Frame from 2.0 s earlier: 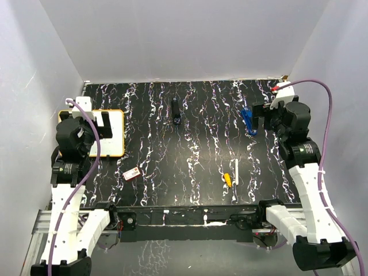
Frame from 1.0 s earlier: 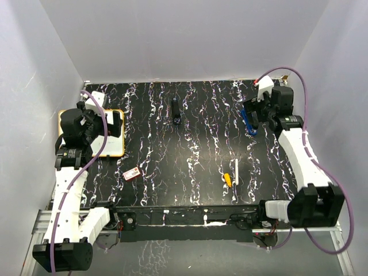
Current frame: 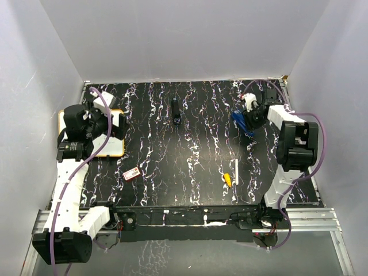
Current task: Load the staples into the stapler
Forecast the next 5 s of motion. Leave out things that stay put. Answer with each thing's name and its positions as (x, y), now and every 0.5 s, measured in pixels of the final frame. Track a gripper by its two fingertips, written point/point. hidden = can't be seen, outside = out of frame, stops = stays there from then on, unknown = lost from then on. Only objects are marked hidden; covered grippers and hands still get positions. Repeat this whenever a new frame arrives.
blue stapler: (243, 124) (198, 154) (192, 155) (192, 155) (192, 155) (192, 155) (193, 154) (193, 150) stops
robot's left gripper: (111, 114)/(130, 123) (131, 122)/(146, 136) (147, 131)/(158, 147) (178, 142)/(179, 160) (203, 143)/(200, 158) (204, 149)/(203, 158) (203, 152)/(203, 156) (203, 140)/(202, 145) (202, 143)/(201, 148) (200, 139)/(199, 144) (188, 138)/(187, 143)
robot's right gripper: (246, 129)/(250, 127) (206, 156)/(207, 151) (200, 159)/(202, 147) (218, 145)/(225, 135) (228, 142)/(237, 135) (229, 141)/(240, 134) (227, 143)/(236, 135) (207, 154)/(212, 142) (201, 149)/(204, 140) (206, 150)/(208, 146) (209, 153)/(210, 149)

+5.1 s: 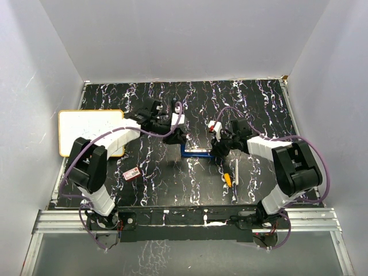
blue stapler: (193, 148) (188, 147) (184, 148) (182, 149) (182, 152) (182, 152) (182, 152) (182, 152) (182, 152) (182, 151) (185, 151)
robot's left gripper: (185, 138)/(185, 143) (178, 139)/(178, 144) (171, 140)/(171, 145) (160, 146)/(160, 152) (160, 145)/(160, 157) (157, 139)/(158, 155) (153, 129)/(158, 147) (139, 120)/(151, 136) (130, 124)/(145, 138) stops
robot's right gripper: (210, 153)/(212, 150) (210, 151)/(211, 149) (209, 151)/(211, 149) (210, 151)/(211, 149) (210, 152)/(210, 152) (210, 162)/(214, 153) (198, 133)/(205, 120) (176, 130)/(185, 120) (188, 146)/(194, 132) (193, 155)/(197, 143) (200, 156)/(202, 154)

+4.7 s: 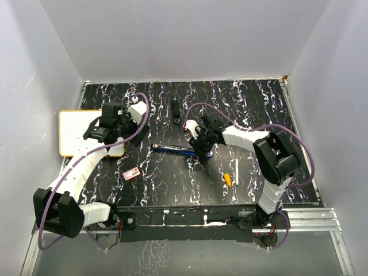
blue stapler: (182, 151) (187, 151) (204, 148) (211, 141) (203, 137) (200, 139) stops
black stapler: (176, 111) (176, 111) (176, 111) (176, 111) (176, 111) (176, 111) (176, 111) (177, 111) (169, 119) (164, 135) (171, 151)
robot's left gripper: (128, 124)/(144, 137) (129, 126)/(145, 138) (129, 126)/(144, 138) (128, 125)/(144, 138) (128, 123)/(143, 136) (132, 123)/(147, 134) (158, 115)/(174, 124) (169, 110)/(182, 115) (170, 113)/(175, 115) (155, 132)/(158, 135) (167, 147)/(168, 151)
robot's right gripper: (196, 154)/(199, 149) (201, 160)/(203, 158) (217, 158)/(219, 156) (221, 151)/(223, 150) (205, 153)/(213, 147) (198, 159)/(207, 149) (215, 136)/(227, 127) (222, 136)/(233, 128) (222, 138)/(233, 130) (219, 140)/(229, 131) (217, 144)/(225, 134)

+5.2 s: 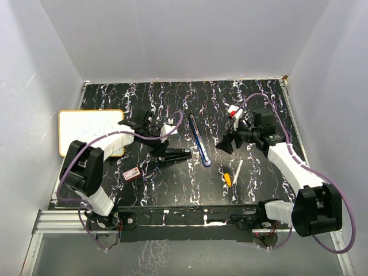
black stapler: (174, 155) (174, 156) (174, 156) (174, 156) (171, 153) (174, 145) (176, 150) (176, 152) (178, 151) (181, 153) (185, 155)
robot's left gripper: (165, 152)/(166, 156) (153, 140)/(159, 157) (129, 130)/(141, 145) (128, 134)/(140, 149) (139, 140)/(146, 155) (152, 136)/(157, 151) (165, 140)/(166, 153) (170, 143)/(170, 150) (170, 148)/(170, 150) (168, 151)/(168, 154) (165, 155)/(165, 158)
robot's right gripper: (215, 146)/(222, 134) (194, 150)/(198, 137) (169, 159)/(170, 144) (165, 158)/(164, 153) (166, 150)/(166, 145) (170, 145)/(170, 139) (171, 147)/(171, 142) (173, 150)/(173, 144) (177, 148)/(177, 143) (190, 149)/(190, 144) (200, 153)/(200, 148)

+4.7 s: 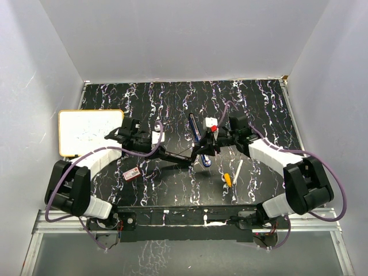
black stapler: (183, 154) (187, 156) (188, 158) (185, 149) (178, 137) (177, 132) (174, 127) stops
robot's left gripper: (166, 153)/(166, 156) (164, 155)/(164, 158) (159, 157)/(159, 160) (156, 156)/(156, 159) (155, 152)/(156, 154) (157, 149)/(158, 151) (158, 145)/(159, 147) (158, 141)/(160, 142) (159, 141)/(161, 143) (160, 143)/(165, 147) (162, 147)/(167, 153)
robot's right gripper: (195, 151)/(195, 146) (202, 154)/(202, 149) (209, 158)/(210, 153) (205, 148)/(206, 144) (197, 129)/(199, 125) (192, 121)/(196, 115) (187, 113)/(194, 107) (186, 110)/(194, 105) (193, 114)/(201, 107) (188, 122)/(197, 113) (186, 129)/(196, 120)

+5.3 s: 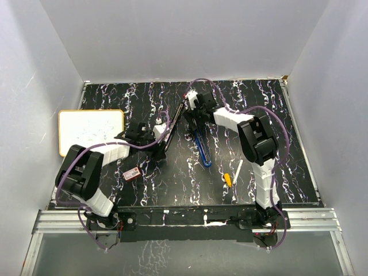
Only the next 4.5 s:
blue stapler: (200, 140) (206, 139) (206, 139) (206, 139) (205, 137) (191, 129) (188, 128) stops
robot's left gripper: (161, 150)/(166, 157) (155, 141)/(162, 151) (142, 130)/(155, 143) (129, 123)/(145, 135) (127, 122)/(143, 135) (126, 124)/(142, 137) (122, 129)/(138, 142) (125, 141)/(138, 156) (125, 163)/(132, 179) (126, 173)/(130, 183)
robot's right gripper: (191, 126)/(202, 117) (201, 119)/(212, 110) (214, 149)/(220, 134) (211, 164)/(214, 149) (204, 162)/(207, 148) (191, 154)/(194, 141) (187, 154)/(192, 141) (199, 146)/(206, 131) (213, 145)/(223, 130) (212, 146)/(222, 131)

